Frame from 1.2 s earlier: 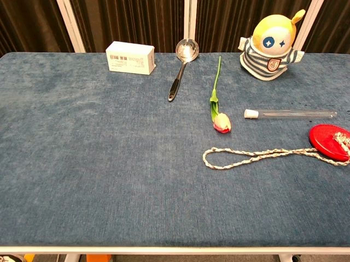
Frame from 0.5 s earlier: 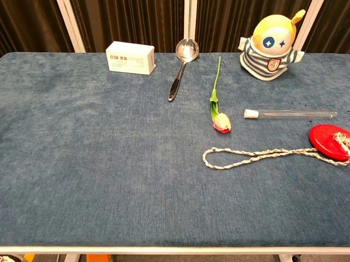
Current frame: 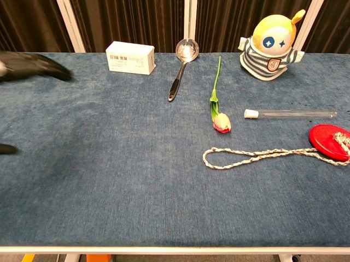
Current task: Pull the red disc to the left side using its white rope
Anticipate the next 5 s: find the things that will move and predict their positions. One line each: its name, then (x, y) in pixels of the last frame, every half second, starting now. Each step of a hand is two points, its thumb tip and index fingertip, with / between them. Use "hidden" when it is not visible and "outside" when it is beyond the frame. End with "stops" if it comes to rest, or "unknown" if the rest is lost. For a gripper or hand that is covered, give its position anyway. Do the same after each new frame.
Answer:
red disc: (334, 142) (334, 142) (334, 142) (334, 142) (334, 142) (334, 142) (333, 142) (325, 143) (310, 146) (310, 146) (272, 147)
white braided rope: (283, 153) (283, 153) (283, 153) (283, 153) (283, 153) (283, 153) (282, 153) (270, 155) (249, 157) (252, 151) (196, 135)
five-fingered robot hand: (16, 150)/(72, 77) (122, 190)/(186, 136) (163, 193)/(222, 146) (176, 188)/(228, 151) (184, 183)/(229, 158) (181, 183)/(226, 156) (179, 181)/(224, 155) (179, 180)/(223, 155) (180, 173)/(216, 153) (176, 150)/(180, 154) (125, 120)/(130, 124)

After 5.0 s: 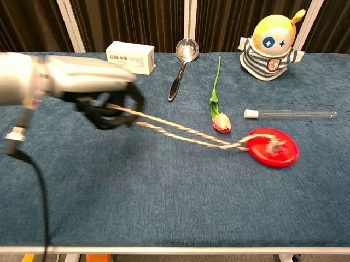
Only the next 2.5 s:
red disc: (272, 147) (173, 148) (75, 136) (36, 116) (30, 115) (32, 114)
white braided rope: (196, 135) (97, 130) (32, 114) (10, 98) (11, 91) (34, 105)
pink tulip with green stem: (218, 105) (209, 103) stops
five-fingered robot hand: (125, 120)/(130, 124) (26, 111)/(32, 116) outside outside outside (1, 89)/(33, 27)

